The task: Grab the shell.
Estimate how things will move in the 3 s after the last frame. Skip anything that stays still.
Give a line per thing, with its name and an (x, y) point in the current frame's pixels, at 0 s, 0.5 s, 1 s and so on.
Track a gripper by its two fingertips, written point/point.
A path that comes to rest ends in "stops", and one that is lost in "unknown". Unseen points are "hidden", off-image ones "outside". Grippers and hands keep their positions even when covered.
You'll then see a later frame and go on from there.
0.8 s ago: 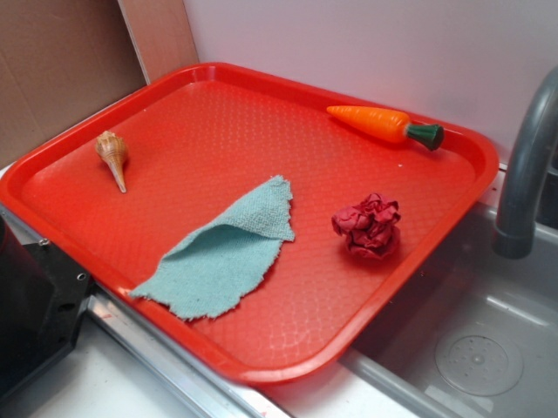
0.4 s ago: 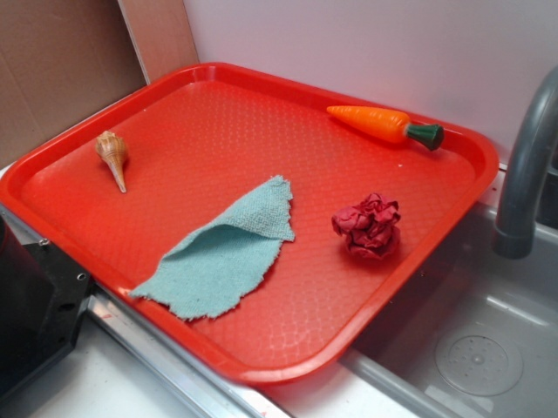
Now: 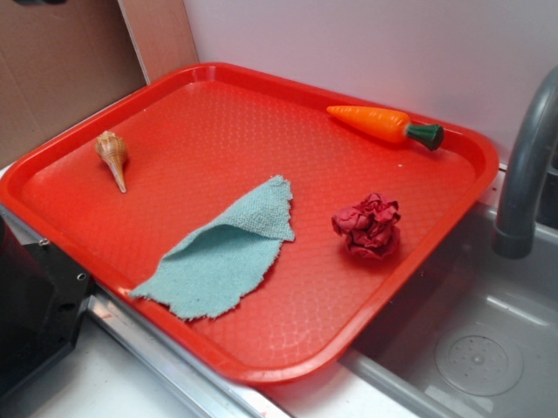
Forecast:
tan spiral seashell: (112, 157) (112, 157) (112, 157) (112, 157) (110, 157) (104, 143) (140, 105)
robot's right gripper: outside/(54, 2) (25, 81)/(94, 68) (65, 118)/(129, 102) (80, 143)/(141, 132) (98, 161)/(150, 152) (96, 148)/(137, 144) (140, 113)/(180, 114)

